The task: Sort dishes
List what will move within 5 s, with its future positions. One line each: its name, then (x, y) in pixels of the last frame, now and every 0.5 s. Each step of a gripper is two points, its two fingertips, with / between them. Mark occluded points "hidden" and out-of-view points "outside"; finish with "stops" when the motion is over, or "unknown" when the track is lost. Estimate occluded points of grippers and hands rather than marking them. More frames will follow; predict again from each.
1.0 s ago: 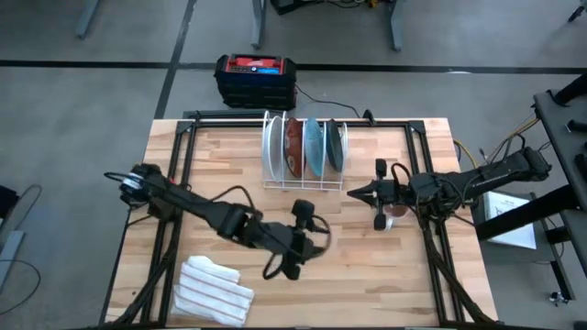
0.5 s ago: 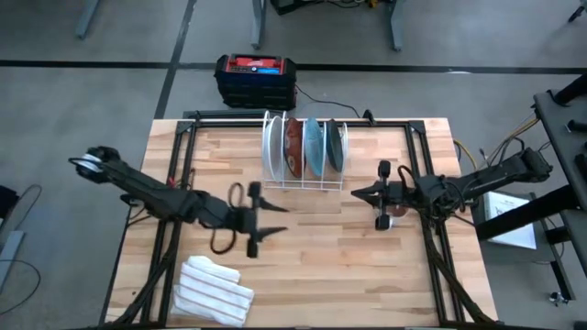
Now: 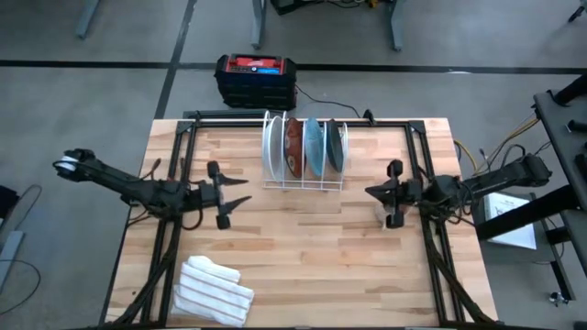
robot's left gripper: (249, 182)/(252, 196) (238, 169)/(244, 181) (226, 149)/(235, 157) (200, 131)/(201, 131) (190, 119)/(190, 119) stops
robot's right gripper: (364, 190)/(364, 190) (379, 188)/(379, 188) (379, 197)/(379, 197) (378, 195)/(378, 195) (375, 196)/(375, 196) stops

